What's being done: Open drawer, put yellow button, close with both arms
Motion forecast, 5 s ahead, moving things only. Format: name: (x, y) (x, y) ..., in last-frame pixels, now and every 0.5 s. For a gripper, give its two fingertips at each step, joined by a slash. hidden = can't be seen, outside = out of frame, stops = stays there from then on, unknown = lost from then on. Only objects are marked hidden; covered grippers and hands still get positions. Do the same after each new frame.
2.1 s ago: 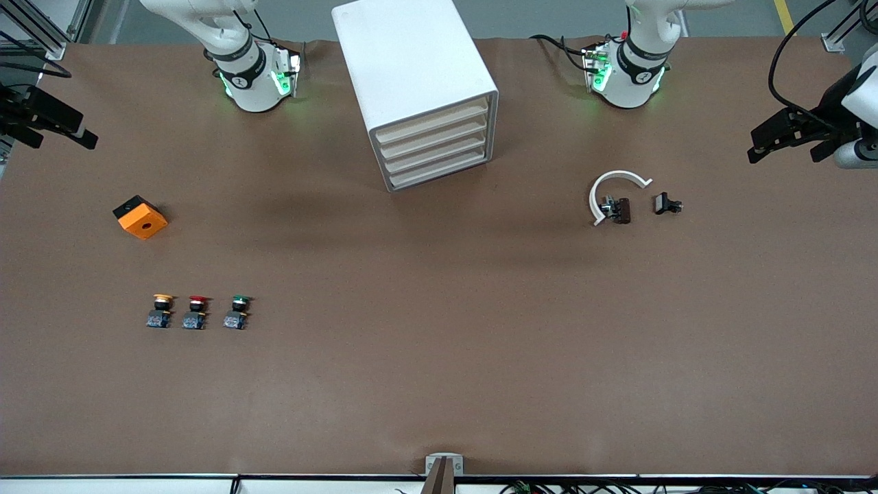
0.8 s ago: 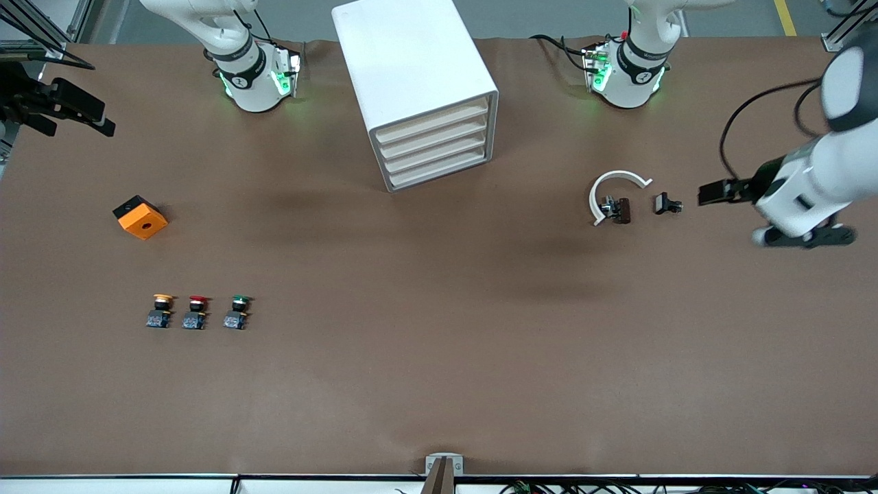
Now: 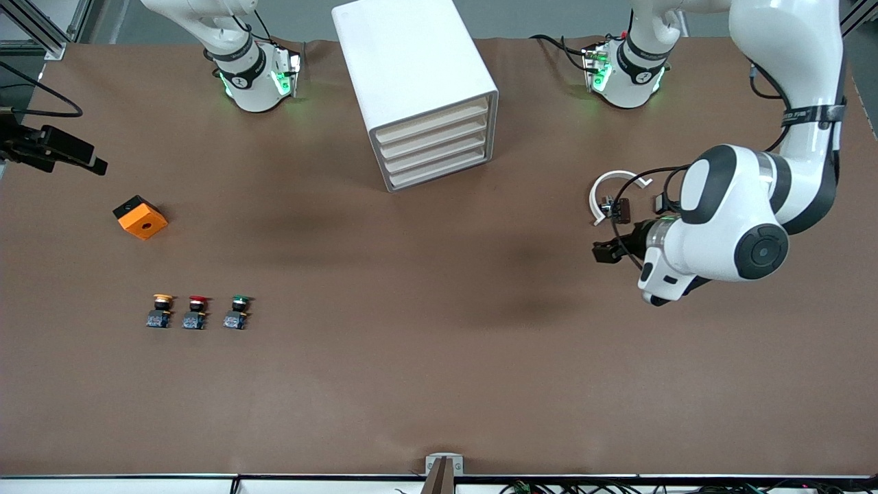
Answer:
yellow push button: (160, 312) (160, 312) (160, 312) (160, 312) (160, 312) (160, 312) (160, 312) (160, 312) (160, 312) (155, 302) (175, 286)
white drawer: (421, 78) (421, 78) (421, 78) (421, 78) (421, 78) (421, 78) (421, 78) (421, 78) (421, 78) (427, 96) (434, 116)
robot's left gripper: (595, 247)/(631, 227) (545, 238)/(570, 202) (506, 229)/(516, 191) (488, 189)/(493, 163) (485, 163)/(488, 150) (473, 144)/(475, 131) (461, 126)/(462, 113) (453, 113)/(454, 105) (454, 112)/(454, 108) (460, 123)/(461, 120) (467, 139)/(467, 136)
robot's right gripper: (53, 165)/(102, 167) (15, 166)/(70, 173) (8, 202)/(62, 212) (36, 260)/(81, 271) (72, 292)/(113, 300) (108, 313)/(146, 319) (124, 318)/(160, 325) (133, 315)/(168, 321) (143, 314)/(170, 319) (151, 309)/(167, 312) (134, 284)/(150, 289)

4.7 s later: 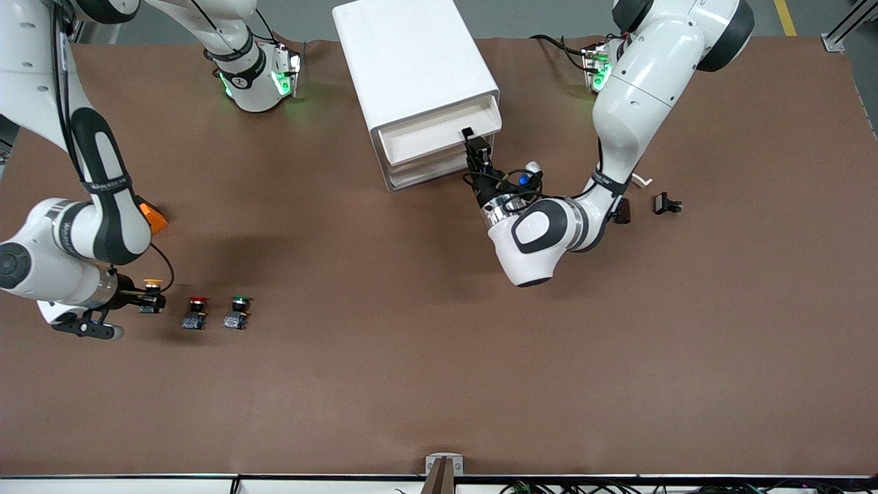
yellow push button: (151, 296) (189, 280) (228, 264) (266, 248) (286, 241) (338, 217) (399, 177) (435, 165) (460, 166) (472, 158) (475, 155)
white drawer: (431, 107) (436, 122) (441, 136) (446, 151) stops
robot's left gripper: (464, 131)/(465, 128) (472, 150)/(473, 146) (483, 171)/(483, 167) (486, 180)/(486, 174) (489, 194)/(492, 169) (494, 201)/(507, 167) (520, 224)/(543, 189) (538, 264)/(564, 231) (543, 288)/(573, 259) (537, 298)/(567, 270) (531, 293)/(565, 267)
robot's right gripper: (143, 300)/(158, 303) (146, 271)/(161, 279) (226, 249)/(239, 261) (257, 244)/(269, 258) (265, 242)/(276, 257) (327, 218)/(337, 233) (390, 176)/(400, 191) (426, 163)/(436, 176) (447, 170)/(457, 183) (463, 156)/(474, 168) (465, 154)/(476, 166)

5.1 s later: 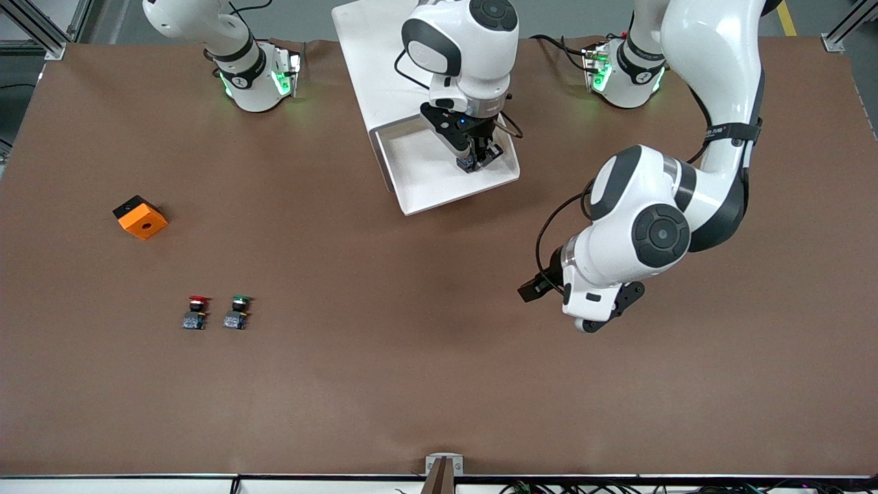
white drawer: (446, 151) (446, 151) (446, 151) (446, 151) (446, 151) (446, 151) (443, 141) (436, 123) (430, 104) (425, 89) (421, 78)
robot's left gripper: (526, 289)/(561, 264) (524, 290)/(560, 266) (520, 287)/(557, 266) (490, 266)/(530, 253) (467, 246)/(507, 234) (450, 224)/(490, 213) (435, 203)/(475, 195) (425, 190)/(464, 180) (408, 167)/(446, 154) (401, 148)/(436, 133) (401, 148)/(435, 132)
robot's right gripper: (464, 155)/(476, 167) (456, 149)/(479, 175) (420, 144)/(455, 172) (295, 153)/(344, 175) (148, 185)/(206, 190) (56, 196)/(117, 190) (5, 190)/(65, 189) outside/(51, 191) outside/(60, 190) outside/(61, 180) (20, 187)/(79, 188)

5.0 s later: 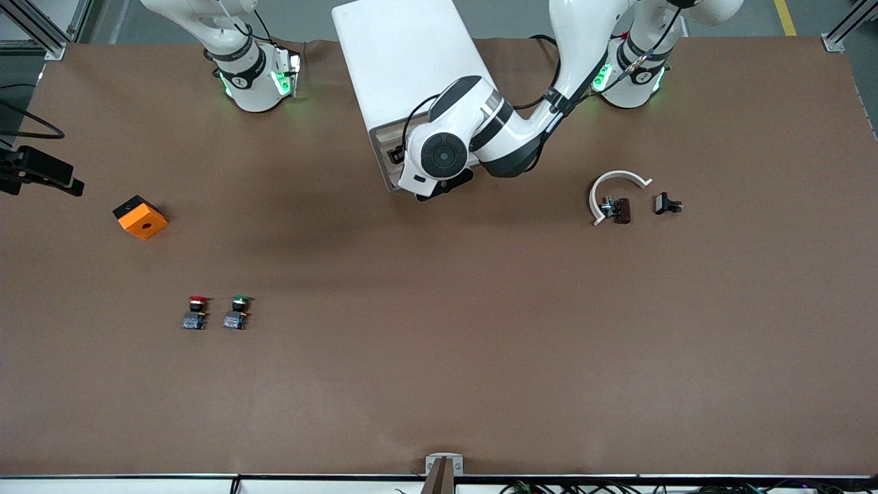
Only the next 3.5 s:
robot's left gripper: (401, 148)/(435, 132) (421, 188)/(456, 170) (483, 240)/(522, 218) (589, 195)/(637, 181) (689, 154)/(742, 150) (705, 142)/(754, 140) (718, 145)/(769, 143) (749, 144)/(805, 141)
robot's right gripper: (20, 187)/(78, 188) (14, 169)/(75, 169) (27, 166)/(86, 165) (16, 155)/(76, 155) (11, 154)/(72, 154) (7, 148)/(69, 149) (7, 146)/(68, 149) (3, 136)/(65, 138)

